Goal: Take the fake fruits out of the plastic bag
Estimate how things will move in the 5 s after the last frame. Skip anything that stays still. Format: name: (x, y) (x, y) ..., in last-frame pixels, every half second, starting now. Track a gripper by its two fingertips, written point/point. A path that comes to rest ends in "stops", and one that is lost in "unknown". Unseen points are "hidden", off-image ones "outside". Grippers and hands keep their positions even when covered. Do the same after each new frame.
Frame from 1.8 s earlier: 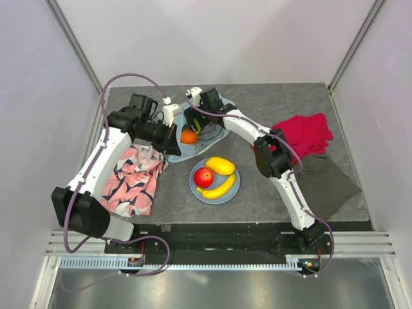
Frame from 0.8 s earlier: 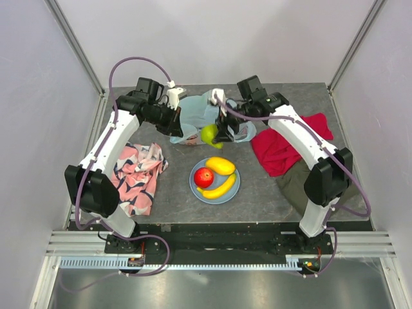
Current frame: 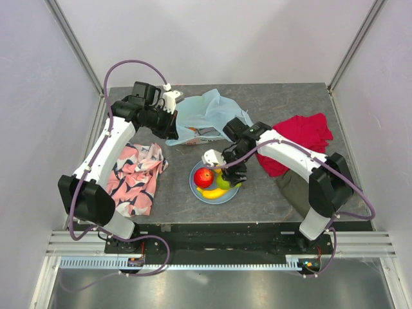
light blue plastic bag: (209, 118) (209, 118) (209, 119) (209, 119) (207, 121) (205, 122) (204, 124) (208, 127) (218, 129) (223, 129) (226, 128)
orange: (191, 133) (190, 133) (190, 133) (190, 133) (189, 134) (190, 135) (191, 136) (204, 136) (229, 136) (240, 136) (242, 135)
robot's left gripper: (178, 137)/(178, 137) (177, 140)/(177, 140) (176, 142)/(176, 142) (176, 141)/(176, 141) (176, 143)/(176, 143) (177, 148)/(177, 148) (168, 168)/(168, 168) (176, 149)/(176, 149) (180, 157)/(180, 157) (185, 159)/(185, 159) (191, 148)/(191, 148)
robot's right gripper: (231, 185)/(225, 171) (234, 192)/(224, 179) (232, 187)/(223, 174) (231, 183)/(219, 166) (226, 149)/(220, 127) (202, 139)/(203, 133) (214, 117)/(221, 111) (263, 111)/(272, 106) (226, 140)/(234, 130) (224, 137)/(236, 125) (238, 137)/(251, 125)

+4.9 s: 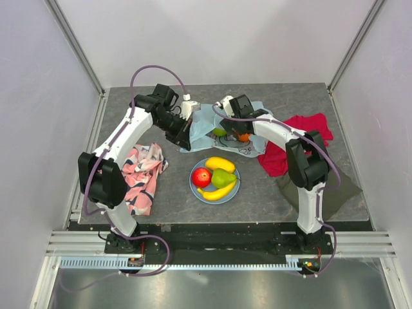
orange: (243, 135) (235, 136) (228, 145) (220, 173) (211, 200) hidden hidden hidden hidden hidden hidden
blue plate: (215, 180) (215, 180) (215, 180) (215, 180) (215, 180) (215, 179) (215, 176) (215, 174) stops
red apple: (202, 177) (202, 177) (202, 177) (202, 177) (202, 177) (201, 176) (200, 172) (200, 170) stops
yellow mango: (220, 165) (220, 165) (220, 165) hidden hidden (219, 164) (219, 161) (219, 159) stops
robot's left gripper: (190, 149)/(190, 149) (193, 146)/(193, 146) (193, 140)/(193, 140) (192, 129)/(192, 129) (190, 133)/(190, 133) (189, 133)/(189, 133) (189, 133)/(189, 133) (190, 134)/(190, 134) stops
robot's right gripper: (236, 135)/(249, 122) (238, 138)/(250, 127) (227, 155)/(232, 137) (211, 191)/(207, 173) (219, 206)/(210, 190) (222, 202)/(213, 186) (216, 197)/(208, 180) (214, 194)/(207, 177) (214, 193)/(208, 176) (211, 186)/(208, 168) (212, 186)/(208, 164)

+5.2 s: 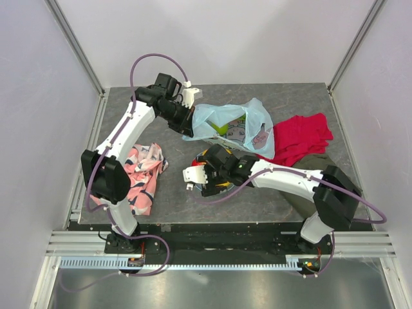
orange: hidden (171, 200) (148, 217) (138, 222) (138, 222) (138, 222) (138, 218) (148, 223) (147, 224) (150, 225) (171, 206)
robot's left gripper: (193, 136)/(193, 136) (194, 137)/(194, 137) (171, 138)/(182, 143) (147, 185)/(153, 199) (130, 200)/(136, 216) (132, 206)/(141, 220) (137, 211)/(137, 212) (138, 195)/(142, 205) (157, 197)/(157, 214) (148, 214)/(145, 232) (166, 194)/(164, 204)
robot's right gripper: (213, 185)/(209, 163) (215, 185)/(212, 163) (218, 172)/(222, 150) (218, 161)/(225, 141) (219, 165)/(226, 145) (219, 167)/(225, 148) (219, 157)/(226, 139) (230, 142)/(242, 127) (230, 146)/(242, 131) stops

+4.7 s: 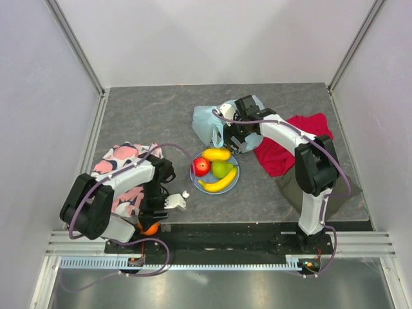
orange: (149, 225) (184, 194) (210, 174) (215, 177) (214, 176) (212, 176) (210, 176) (212, 175) (211, 173) (201, 177) (173, 190)
robot's left gripper: (148, 218)/(146, 230) (184, 175)/(182, 187) (211, 167)/(213, 180) (212, 170)/(213, 183) (209, 169)/(211, 182) (208, 167)/(212, 185) (209, 171)/(211, 181) (211, 166)/(213, 180) (210, 165)/(213, 180) (208, 160)/(213, 180) (193, 154)/(201, 173)

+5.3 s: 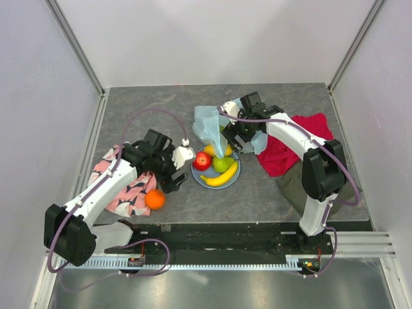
orange: (154, 200) (153, 210) (164, 193) (189, 177) (210, 171) (200, 176) (171, 195) (143, 217) (137, 219) (130, 221) (125, 218)
robot's left gripper: (170, 169)/(178, 188) (154, 197)/(153, 217) (151, 197)/(149, 212) (195, 165)/(198, 179) (204, 167)/(210, 180) (199, 169)/(208, 186) (194, 171)/(203, 188) (159, 197)/(161, 218) (141, 216)/(140, 222) (139, 160)/(148, 176) (112, 198)/(129, 208)

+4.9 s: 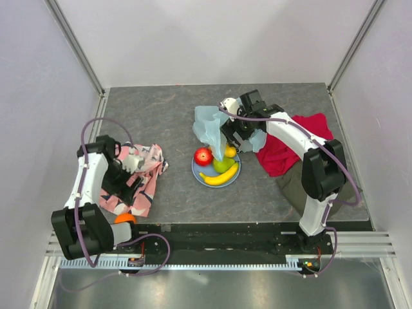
orange: (125, 222) (123, 197) (122, 172) (166, 164) (204, 165) (203, 167) (203, 168) (203, 168) (203, 167) (204, 165) (208, 166)
blue plate: (216, 165) (216, 165) (216, 165) (216, 165) (216, 165) (216, 164) (216, 164) (216, 163) (217, 162) (222, 164) (226, 167)
yellow mango: (223, 151) (223, 151) (223, 151) (223, 151) (223, 151) hidden hidden hidden hidden hidden (239, 160)
robot's left gripper: (113, 194)/(129, 205) (111, 219)/(125, 227) (122, 165)/(133, 175) (188, 162)/(194, 171) (204, 161)/(212, 166) (198, 168)/(208, 172) (199, 166)/(210, 169) (200, 163)/(211, 165) (199, 163)/(211, 165) (201, 160)/(212, 162) (205, 161)/(216, 163)
robot's right gripper: (230, 145)/(241, 131) (223, 144)/(234, 129) (221, 147)/(231, 132) (234, 120)/(249, 105) (236, 155)/(245, 133) (227, 167)/(233, 148) (218, 170)/(222, 151) (220, 166)/(223, 154) (219, 167)/(222, 155) (222, 168)/(225, 158) (227, 173)/(230, 163)

